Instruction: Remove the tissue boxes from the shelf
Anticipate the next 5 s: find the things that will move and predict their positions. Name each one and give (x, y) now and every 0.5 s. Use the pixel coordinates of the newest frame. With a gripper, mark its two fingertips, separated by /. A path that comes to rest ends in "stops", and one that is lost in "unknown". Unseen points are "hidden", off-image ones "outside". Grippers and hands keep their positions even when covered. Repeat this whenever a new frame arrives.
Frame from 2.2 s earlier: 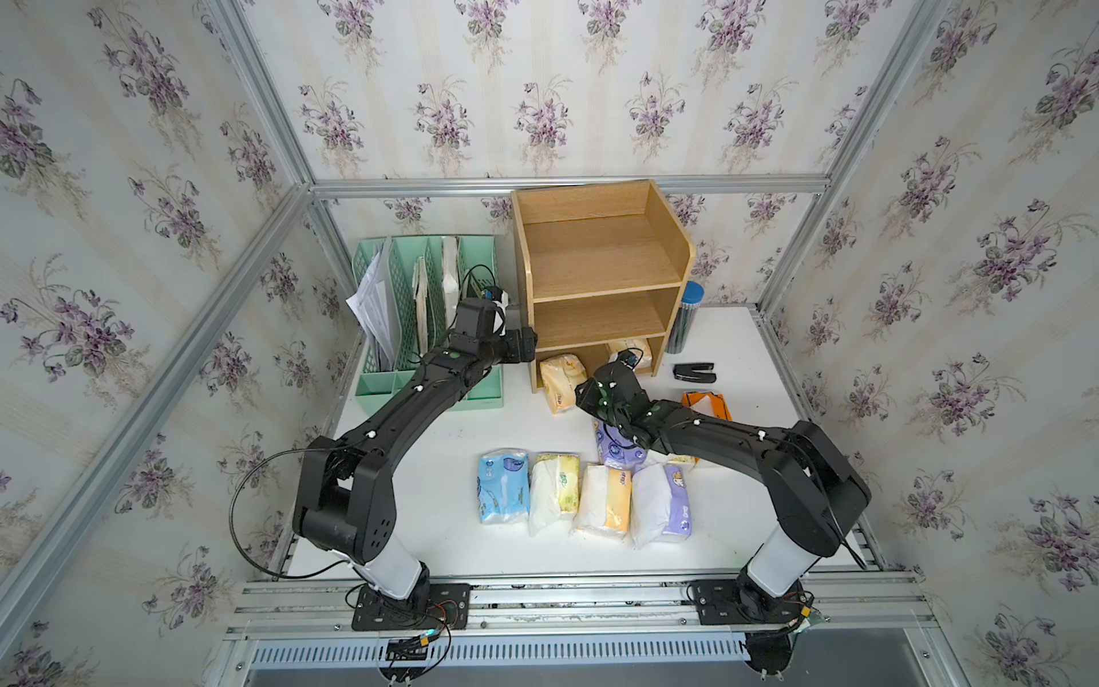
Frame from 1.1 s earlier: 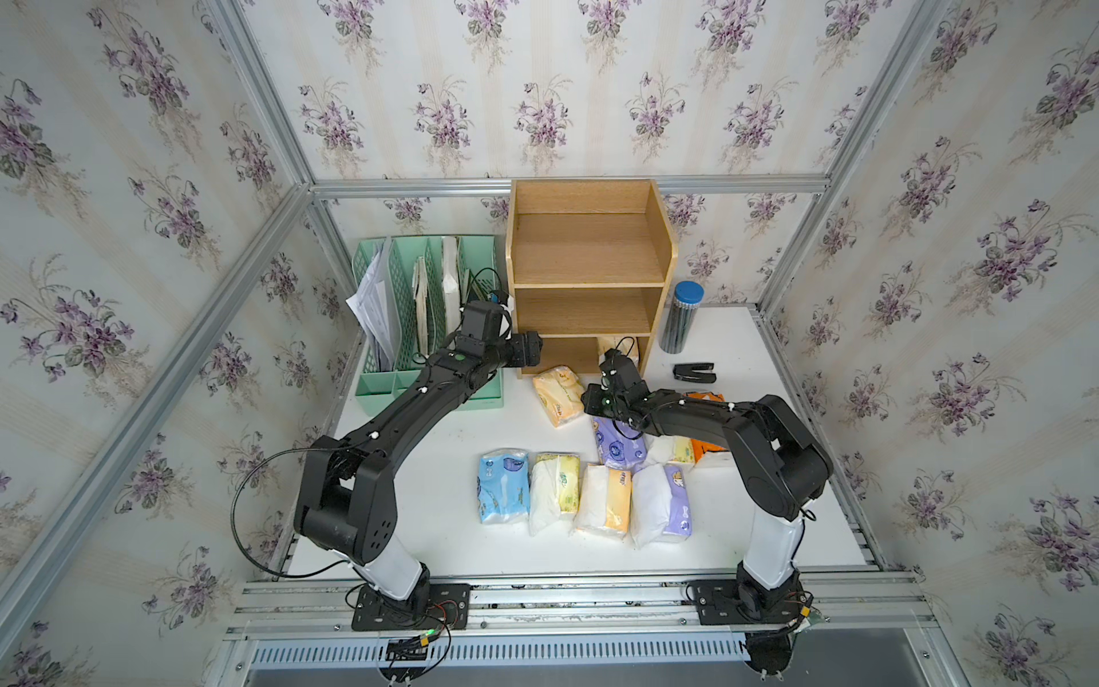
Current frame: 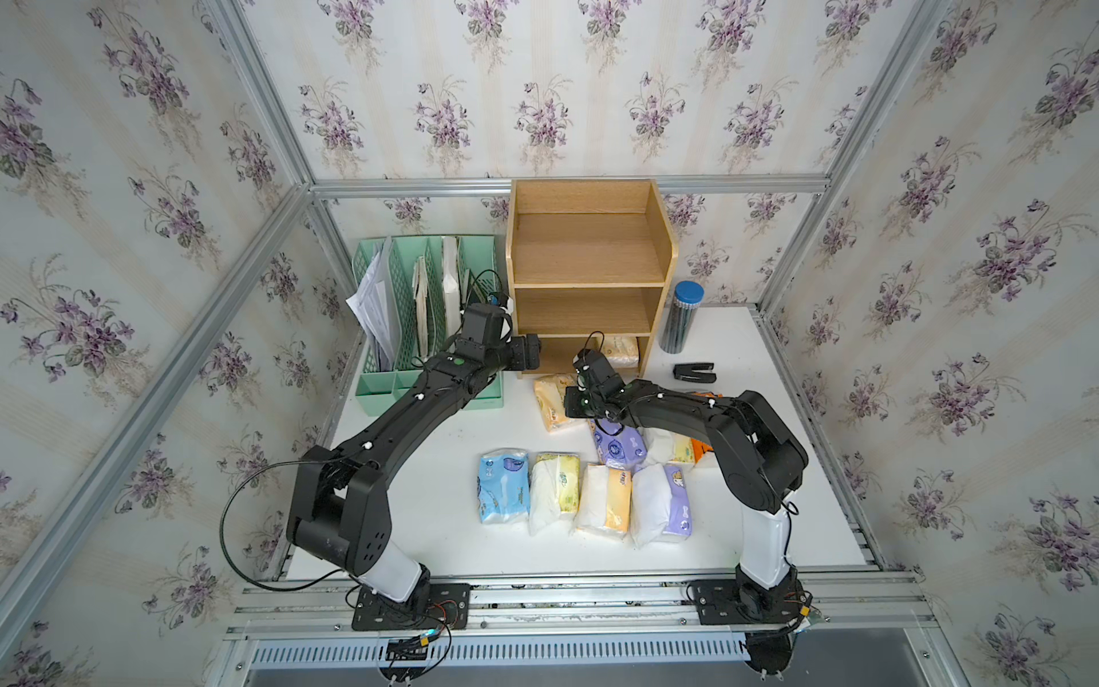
orange tissue pack: (558, 404) (560, 411) (563, 416) (569, 430) stops
orange and white tissue pack: (618, 350) (618, 350) (618, 350) (618, 350) (618, 350) (618, 350) (622, 352) (627, 354) (620, 355) (608, 357) (598, 366)
robot's left gripper: (503, 344)/(540, 344) (503, 344)/(540, 344) (497, 345)/(535, 346) (488, 349)/(530, 349) (500, 329)/(541, 331) (515, 317)/(553, 322) (533, 340)/(570, 350) (536, 341)/(573, 352) (533, 339)/(571, 351) (530, 336)/(569, 347) (518, 332)/(560, 343)
robot's right gripper: (565, 403)/(572, 403) (563, 398)/(573, 399) (550, 386)/(563, 386) (566, 420)/(578, 419) (593, 390)/(608, 392) (622, 368)/(632, 379) (618, 360)/(630, 376) (624, 354)/(635, 371) (627, 356)/(631, 363) (622, 368)/(625, 371) (616, 376)/(618, 378)

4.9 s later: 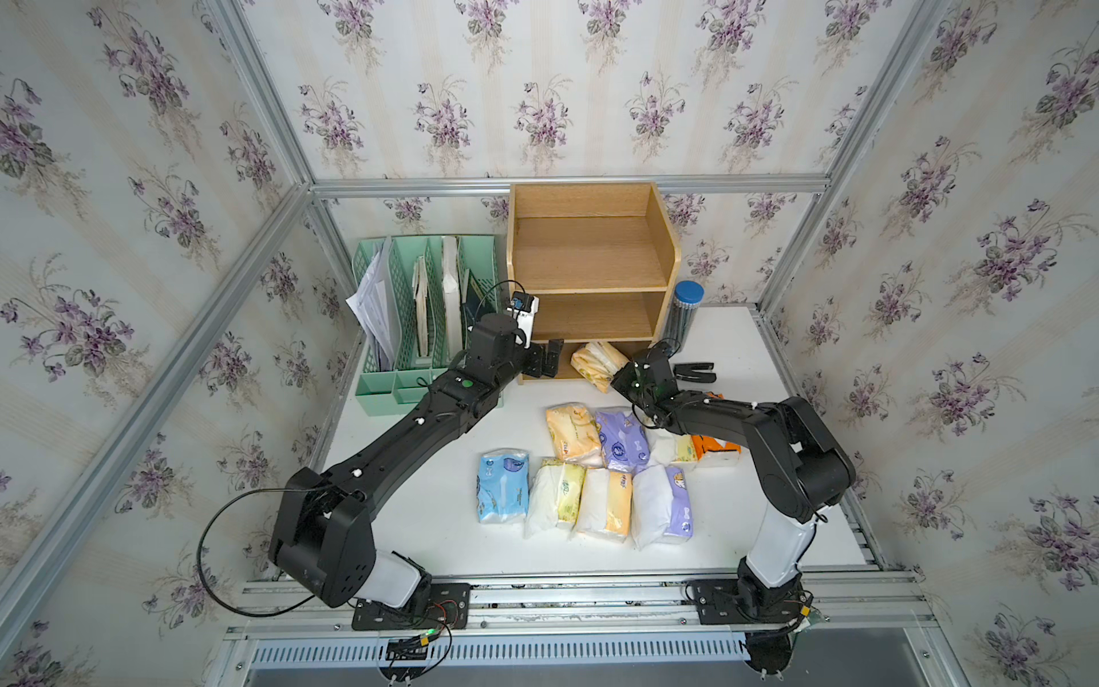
orange and white tissue pack: (599, 364) (591, 376) (566, 401) (531, 410) (513, 424) (510, 438) stops
robot's left gripper: (520, 331)/(562, 342) (506, 334)/(550, 343) (490, 348)/(535, 355) (447, 361)/(495, 362) (439, 375)/(485, 374) (439, 381)/(486, 380) (414, 397)/(460, 389) (390, 418)/(435, 406) (389, 420)/(433, 411) (398, 410)/(441, 404) (413, 399)/(455, 399)
robot's right gripper: (617, 374)/(620, 376) (612, 380)/(615, 381) (590, 400)/(593, 399) (552, 404)/(554, 402) (532, 416)/(535, 414) (525, 428)/(547, 408) (607, 381)/(649, 371) (741, 389)/(783, 410) (739, 401)/(782, 420) (723, 398)/(764, 410) (708, 391)/(749, 397)

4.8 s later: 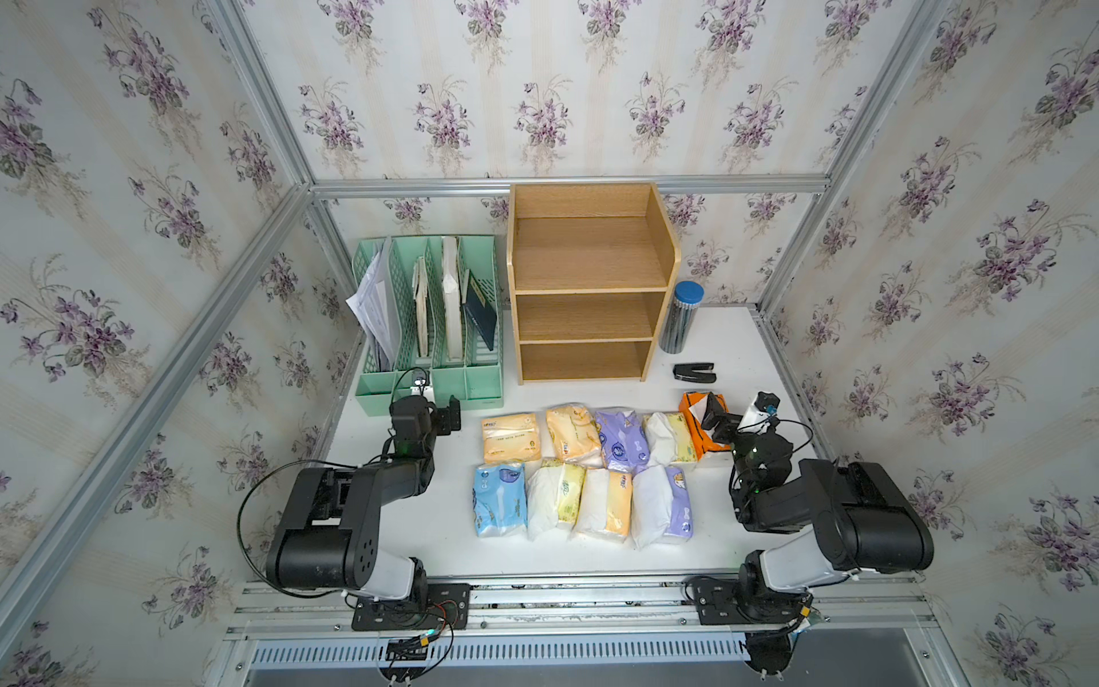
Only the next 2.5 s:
robot's right gripper: (711, 395)/(751, 402) (701, 388)/(742, 391) (698, 390)/(739, 392) (696, 392)/(737, 393) (689, 396)/(729, 394) (701, 394)/(742, 397)

